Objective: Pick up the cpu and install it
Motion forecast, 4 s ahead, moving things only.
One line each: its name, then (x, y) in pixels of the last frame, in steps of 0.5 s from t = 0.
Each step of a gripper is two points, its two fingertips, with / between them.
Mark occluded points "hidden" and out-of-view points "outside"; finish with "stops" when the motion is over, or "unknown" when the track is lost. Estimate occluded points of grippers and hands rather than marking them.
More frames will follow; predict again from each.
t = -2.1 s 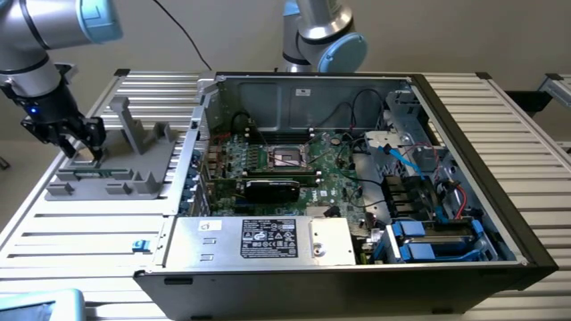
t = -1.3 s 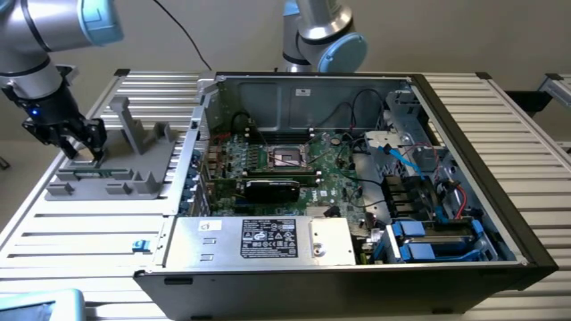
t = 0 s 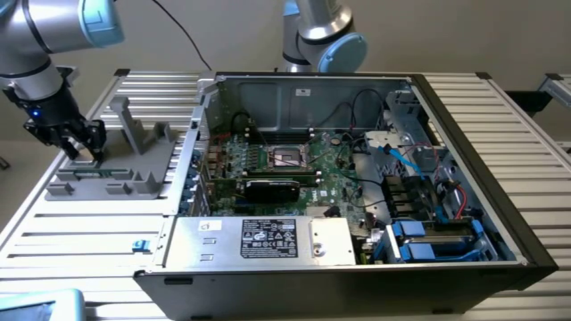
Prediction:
square silver CPU: (85, 156) (84, 154) (82, 151) (79, 145) (75, 139) (72, 130) (69, 121) (66, 112) (64, 107)
gripper: (98, 158)/(75, 157) (97, 158)/(76, 157) (96, 155)/(74, 154) (92, 149)/(70, 148) (87, 142)/(64, 140) (85, 134)/(61, 132) (82, 125)/(58, 124) (80, 116)/(54, 114) (80, 106)/(53, 104)

